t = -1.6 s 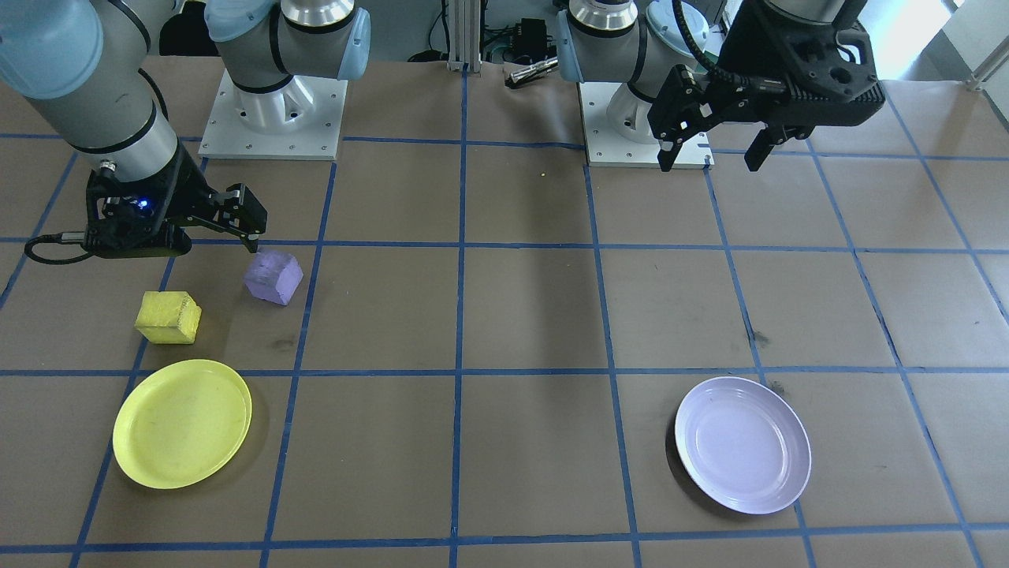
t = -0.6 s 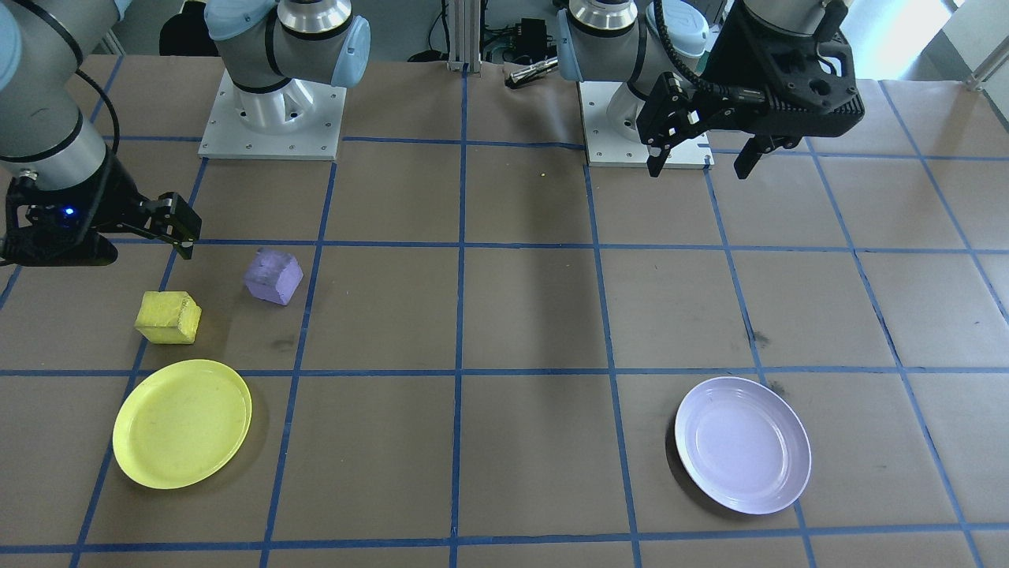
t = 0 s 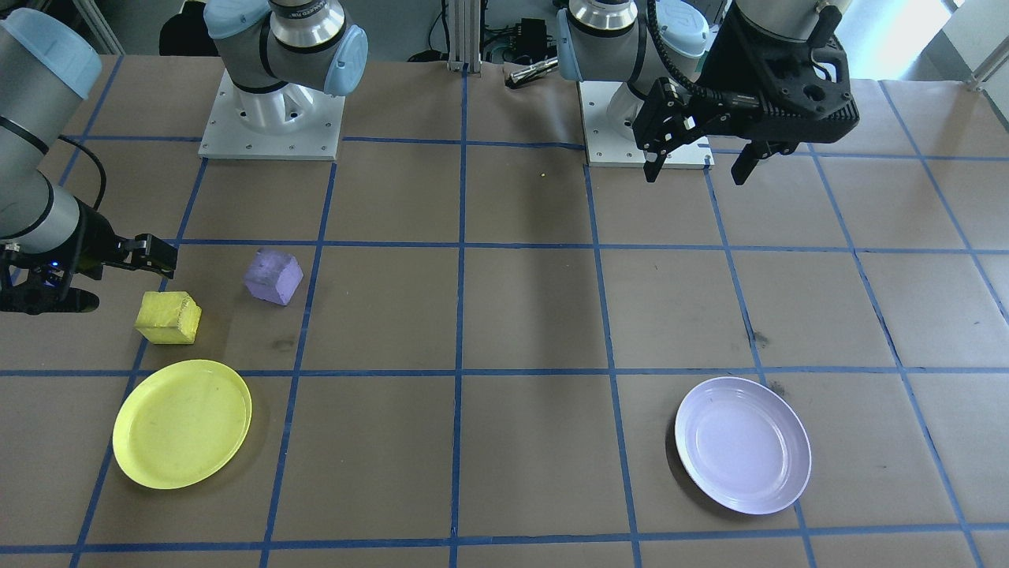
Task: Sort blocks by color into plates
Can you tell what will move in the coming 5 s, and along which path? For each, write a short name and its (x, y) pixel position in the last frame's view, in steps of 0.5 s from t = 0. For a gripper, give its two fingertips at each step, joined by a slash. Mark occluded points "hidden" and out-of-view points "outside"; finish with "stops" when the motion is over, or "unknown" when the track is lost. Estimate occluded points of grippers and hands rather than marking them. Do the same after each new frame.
yellow foam block: (167, 317) (168, 319) (169, 320) (158, 319) (145, 318) (136, 328) (138, 360) (146, 390) (164, 417) stops
left gripper: (170, 275)/(95, 281) (181, 282)/(132, 299) (192, 290)/(169, 317) (182, 301)/(167, 316) (166, 313)/(156, 310) (157, 331)/(149, 317) (160, 361)/(152, 348) (170, 388)/(162, 376) (190, 408)/(181, 399) (225, 371)/(216, 358) (261, 328)/(253, 311)

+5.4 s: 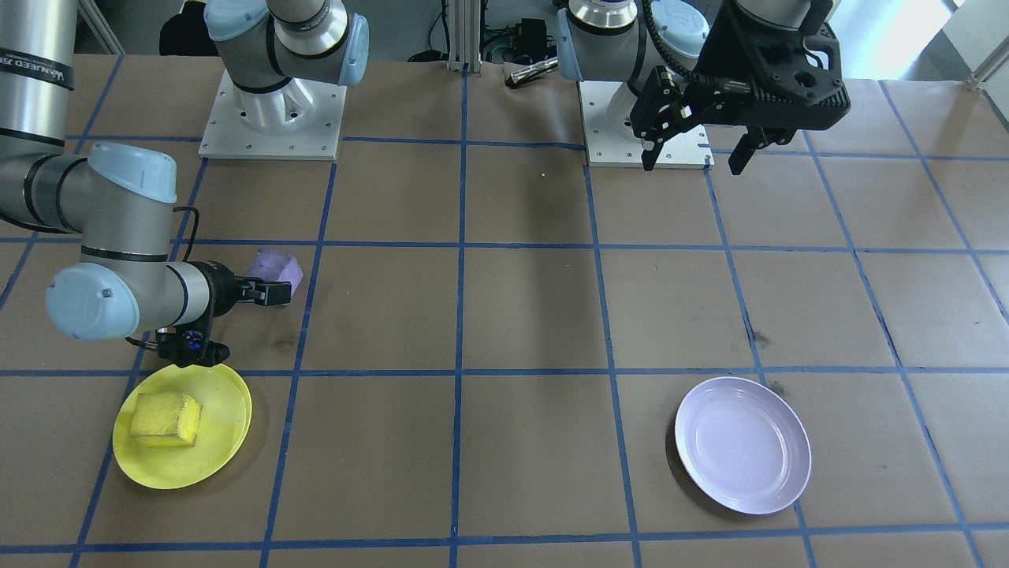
purple foam block: (273, 276) (272, 275) (272, 278) (275, 291) (335, 295) (440, 291) (482, 303) (514, 318) (541, 331) stops
left gripper: (290, 293)/(282, 273) (291, 283)/(283, 267) (293, 278)/(285, 264) (296, 283)/(288, 273) (357, 280)/(350, 270) (462, 271)/(455, 260) (498, 274)/(487, 262) (522, 280)/(505, 265) (523, 283)/(497, 269) (393, 275)/(342, 274) (285, 261)/(213, 270)
right gripper: (648, 169)/(735, 174) (648, 169)/(735, 174) (648, 169)/(735, 174) (648, 169)/(735, 174) (651, 169)/(738, 174) (657, 170)/(743, 174) (659, 169)/(746, 174) (661, 168)/(747, 174) (659, 178)/(746, 183) (636, 252)/(728, 249) (611, 317)/(697, 306)

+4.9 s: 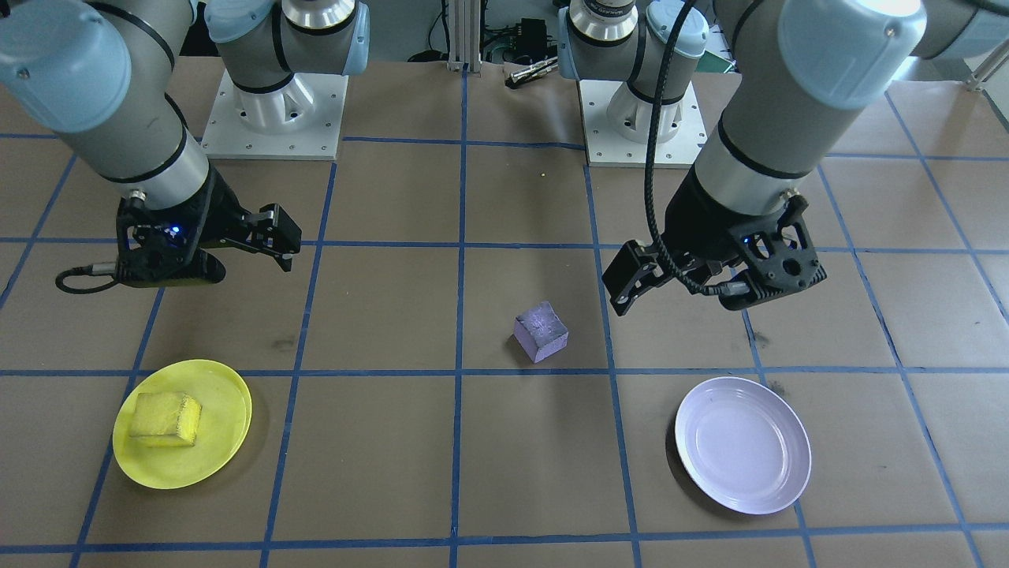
purple foam block: (541, 331) (541, 331) (541, 331) (541, 331) (541, 331) (541, 331) (541, 332) (542, 332) (545, 334) (567, 333) (632, 338)
left gripper: (287, 268)/(216, 278) (277, 229)/(199, 235) (269, 200)/(184, 204) (265, 197)/(179, 200) (261, 194)/(173, 196) (258, 196)/(169, 199) stops
right gripper: (618, 312)/(713, 303) (581, 338)/(630, 319) (552, 356)/(567, 331) (543, 354)/(556, 329) (534, 352)/(545, 327) (527, 353)/(538, 327) (521, 352)/(532, 327) (520, 348)/(530, 327) (521, 345)/(531, 327) (543, 342)/(552, 325) (612, 343)/(621, 328)

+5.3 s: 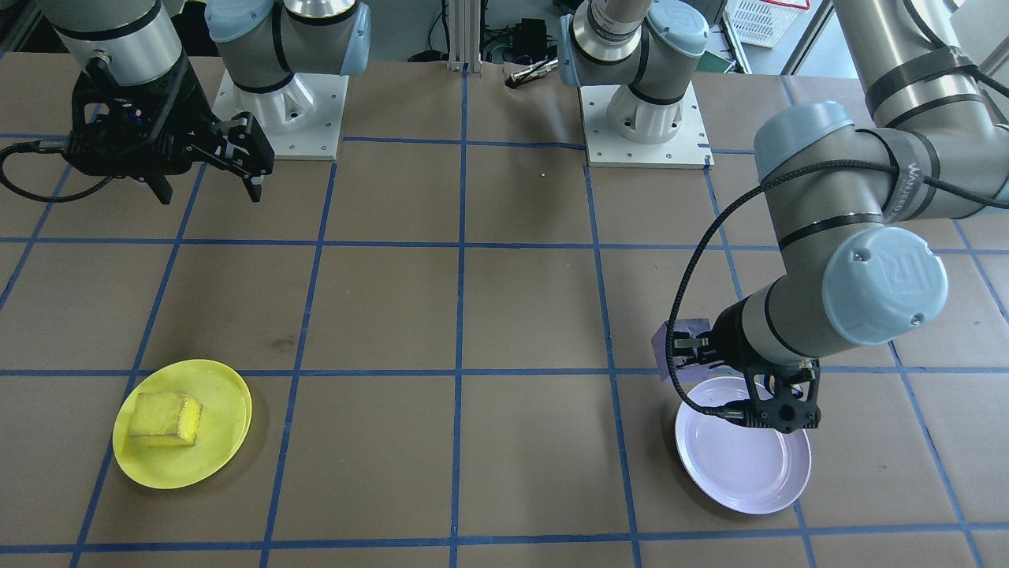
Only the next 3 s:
purple foam block: (683, 349) (720, 385) (745, 416) (739, 435) (735, 448) stops
right gripper: (668, 349)/(676, 334) (712, 387)/(719, 373) (740, 416)/(749, 407) (729, 419)/(744, 431) (716, 393)/(745, 415) (698, 306)/(756, 317) (680, 219)/(767, 219)

